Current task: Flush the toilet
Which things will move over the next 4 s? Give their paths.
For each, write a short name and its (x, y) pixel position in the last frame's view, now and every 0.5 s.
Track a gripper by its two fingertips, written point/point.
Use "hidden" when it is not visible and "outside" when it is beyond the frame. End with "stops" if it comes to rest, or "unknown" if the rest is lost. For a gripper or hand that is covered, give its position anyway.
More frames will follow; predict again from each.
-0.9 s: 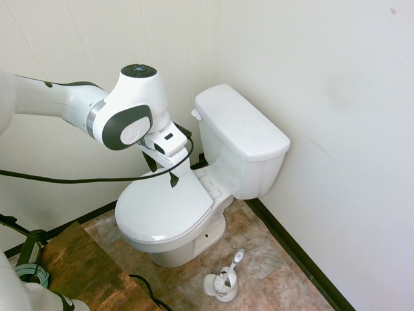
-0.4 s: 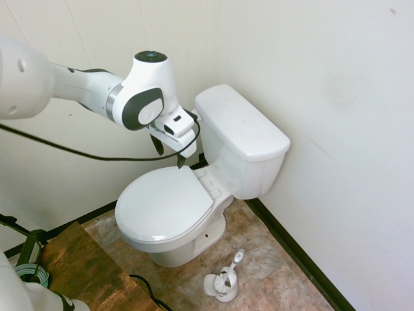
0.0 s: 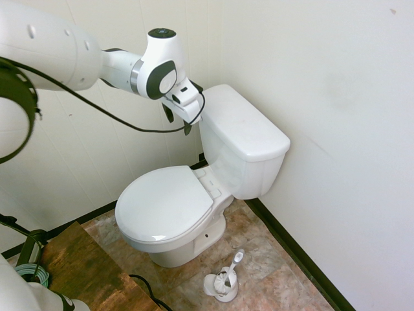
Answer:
robot gripper: (171, 122)/(186, 135) (181, 107)/(193, 120) (186, 102)/(196, 115) (188, 102)/(195, 110) (192, 106)/(195, 110) (193, 110)/(195, 112) (194, 113)/(195, 114) stops

